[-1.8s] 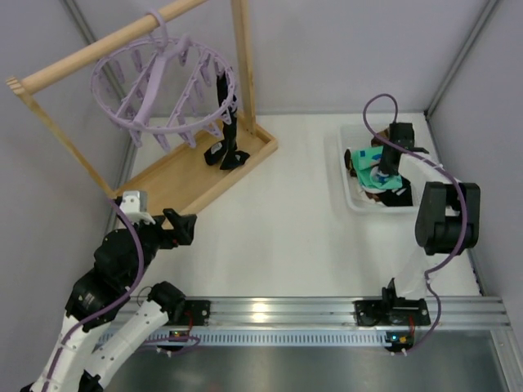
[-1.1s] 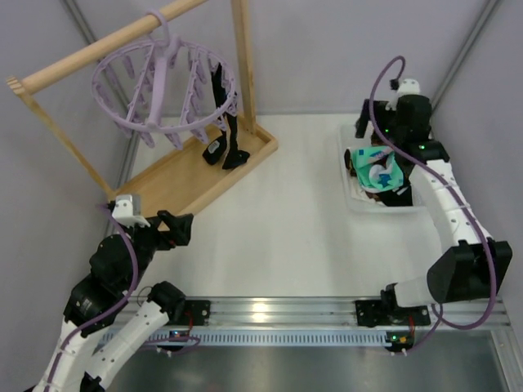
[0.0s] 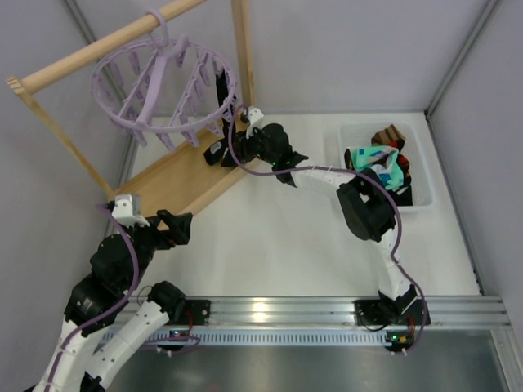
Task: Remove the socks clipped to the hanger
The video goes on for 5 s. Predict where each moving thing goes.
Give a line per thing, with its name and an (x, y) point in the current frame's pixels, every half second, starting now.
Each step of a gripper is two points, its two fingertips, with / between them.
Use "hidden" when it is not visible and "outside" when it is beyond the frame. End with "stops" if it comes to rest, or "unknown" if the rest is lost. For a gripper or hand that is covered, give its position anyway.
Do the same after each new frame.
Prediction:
black sock with blue patch: (230, 131) (238, 135) (223, 182) (192, 191) (168, 190) (169, 195) (166, 196) (165, 198) (180, 206) (222, 209) (343, 166)
black sock with grey markings: (218, 126) (219, 125) (228, 126) (221, 150) (216, 157) (221, 154) (219, 156) (217, 158) (216, 159) (219, 155) (219, 156)
round purple clip hanger: (163, 89) (167, 90) (163, 93) (171, 83) (172, 82) (167, 84) (168, 84) (166, 85) (160, 86) (166, 83) (160, 88)
robot's left gripper: (161, 216)/(190, 213) (164, 214)/(192, 212) (193, 180)/(216, 188) (175, 132)/(209, 130) (128, 154)/(167, 143) (133, 153)/(167, 144) (134, 151)/(159, 144) (135, 150)/(153, 145) (138, 150)/(147, 147) (138, 157)/(166, 150) (150, 192)/(184, 185)
robot's right gripper: (229, 148)/(234, 145) (234, 153)/(234, 153) (215, 183)/(216, 183) (186, 209)/(187, 209) (162, 210)/(162, 209) (156, 213)/(157, 213) (153, 216)/(153, 216) (154, 218)/(154, 218) (158, 224)/(159, 223) (239, 203)/(239, 203) (365, 141)/(365, 141)

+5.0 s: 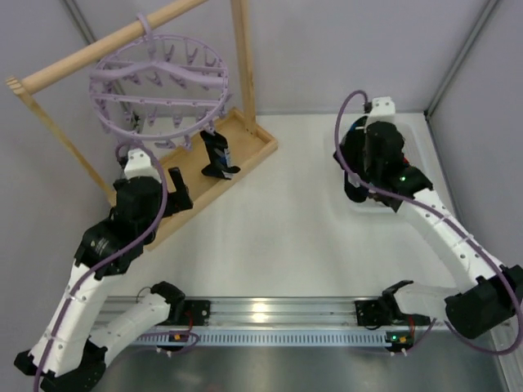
black sock with blue patch: (354, 162) (370, 167) stops
black sock with grey markings: (219, 156) (221, 153) (221, 154) (222, 152) (221, 154) (218, 154) (204, 164) (171, 180) (155, 189) (158, 191) (160, 192)
round purple clip hanger: (159, 89) (163, 88) (160, 91) (163, 88) (162, 89) (160, 90) (168, 91) (166, 88) (170, 88) (166, 88) (165, 87)
robot's left gripper: (151, 195)/(185, 188) (153, 215)/(184, 208) (152, 215)/(181, 207) (152, 215)/(182, 208) (152, 215)/(182, 208) (154, 215)/(184, 207) (162, 170)/(192, 166) (152, 140)/(189, 133) (123, 154)/(162, 144) (125, 160)/(159, 152) (133, 158)/(155, 152)
robot's right gripper: (372, 138)/(373, 138) (385, 167)/(386, 167) (382, 156)/(397, 158) (338, 140)/(364, 136) (243, 176)/(256, 158) (220, 167)/(222, 164) (205, 182)/(205, 182) (171, 209)/(172, 209) (164, 209)/(164, 208) stops

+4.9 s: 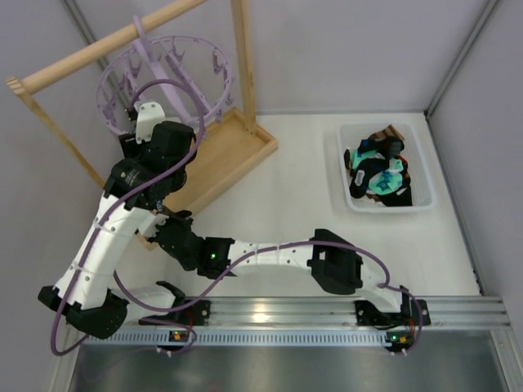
black sock with grey markings: (159, 192) (162, 193) (172, 202) (287, 170) (363, 158) (375, 159) (376, 161) (382, 161) (385, 158) stops
robot's left gripper: (133, 160)/(155, 153) (139, 153)/(154, 148) (146, 150)/(153, 148) (134, 166)/(170, 155) (145, 209)/(176, 201) (152, 219)/(181, 212) (152, 219)/(181, 212) (151, 219)/(180, 212) (139, 215)/(169, 204) (145, 207)/(175, 197) (157, 208)/(188, 205)
robot's right gripper: (166, 211)/(166, 211) (168, 212)/(169, 212) (178, 218)/(178, 218) (283, 172)/(283, 172) (407, 132)/(407, 132) (390, 141)/(391, 141) (373, 163)/(379, 163) (376, 143)/(403, 150) (391, 153)/(424, 158) (388, 185)/(426, 186) (409, 202)/(449, 207)

